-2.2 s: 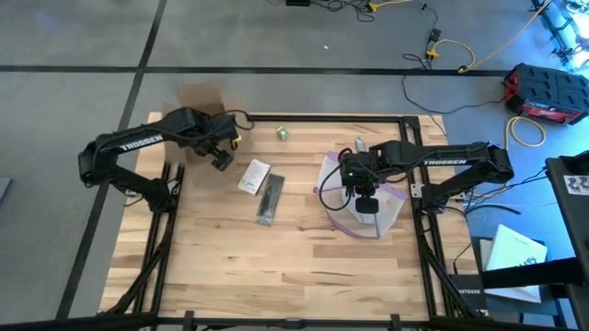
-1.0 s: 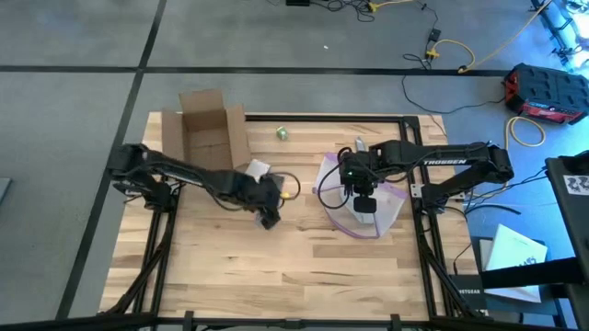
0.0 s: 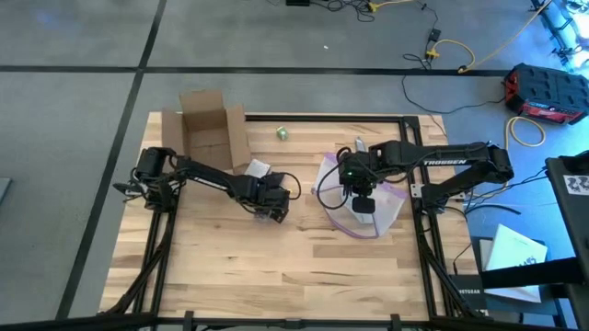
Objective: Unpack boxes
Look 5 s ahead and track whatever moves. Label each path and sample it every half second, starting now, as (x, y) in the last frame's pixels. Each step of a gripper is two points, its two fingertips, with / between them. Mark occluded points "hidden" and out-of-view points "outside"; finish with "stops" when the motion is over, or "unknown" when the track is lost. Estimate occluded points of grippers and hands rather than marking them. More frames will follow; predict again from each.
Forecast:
long dark plastic packet: (270, 200) (272, 200) (278, 213) (295, 244) (327, 236) (334, 217) (336, 202) (335, 198) (331, 204) (328, 211) (327, 205)
robot's left gripper: (262, 199)/(277, 209) (267, 200)/(273, 205) (279, 215)/(280, 216) (288, 249)/(289, 250) (323, 244)/(324, 244) (342, 228)/(343, 228) (341, 204)/(342, 203) (338, 198)/(344, 194) (332, 219)/(341, 218) (327, 217)/(337, 214) (334, 209)/(343, 209)

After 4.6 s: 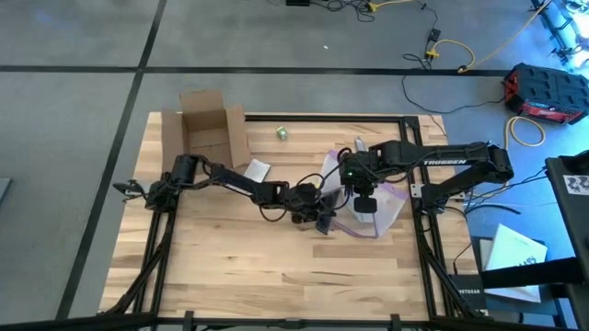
long dark plastic packet: (328, 211) (327, 204) (335, 200) (341, 202) stops
robot's left gripper: (327, 216)/(336, 214) (323, 208)/(333, 210) (335, 205)/(343, 208) (334, 223)/(335, 235) (345, 230)/(344, 242) (356, 236)/(354, 250) (351, 246)/(351, 247) (346, 241)/(346, 241) (354, 229)/(354, 229) (351, 232)/(351, 232) (345, 221)/(345, 221)

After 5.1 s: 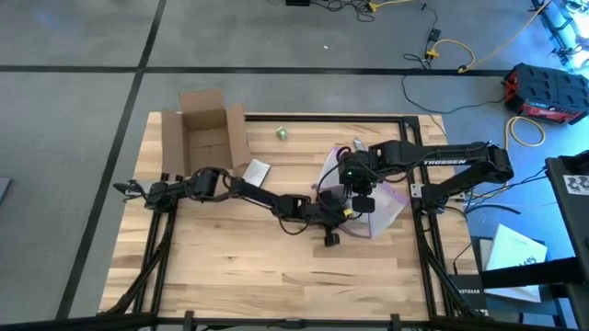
robot's left gripper: (345, 219)/(345, 219) (342, 204)/(342, 204) (342, 198)/(342, 198) (328, 225)/(328, 225) (289, 168)/(289, 169) (273, 121)/(282, 134) (277, 122)/(288, 135) (279, 126)/(288, 137) (286, 131)/(290, 137) (284, 129)/(289, 137) (286, 158)/(290, 168)

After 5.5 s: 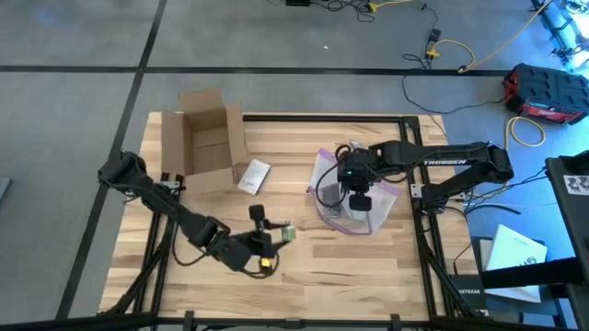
small green jar: (288, 233) (325, 227) hidden hidden (338, 214) hidden hidden hidden hidden hidden (343, 217)
robot's left gripper: (290, 225)/(292, 236) (319, 225)/(324, 232) (341, 201)/(348, 210) (338, 196)/(348, 212) (332, 236)/(336, 255) (340, 225)/(340, 225) (340, 231)/(340, 231) (337, 214)/(337, 214) (340, 211)/(340, 211) (344, 207)/(344, 207) (340, 220)/(340, 220)

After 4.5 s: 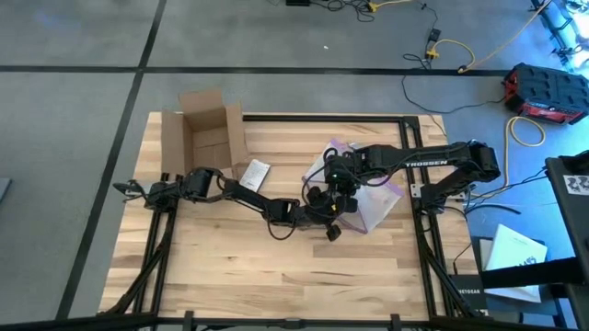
robot's left gripper: (344, 207)/(344, 207) (340, 220)/(340, 220) (334, 222)/(335, 224) (339, 205)/(346, 220) (343, 207)/(346, 223) (346, 207)/(349, 223) (350, 209)/(353, 218) (350, 210)/(352, 219) (349, 211)/(351, 218) (345, 215)/(347, 221) (345, 212)/(347, 219)

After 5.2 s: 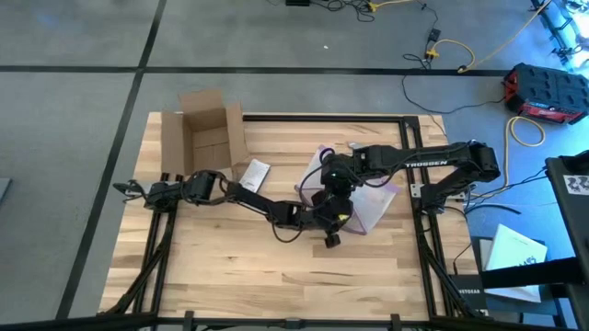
robot's left gripper: (343, 213)/(345, 220) (338, 220)/(340, 227) (333, 205)/(336, 210) (326, 185)/(331, 189) (319, 179)/(333, 187) (329, 198)/(341, 211) (323, 211)/(333, 231) (272, 224)/(285, 241) (255, 237)/(271, 251) (251, 249)/(265, 263) (257, 239)/(268, 252)

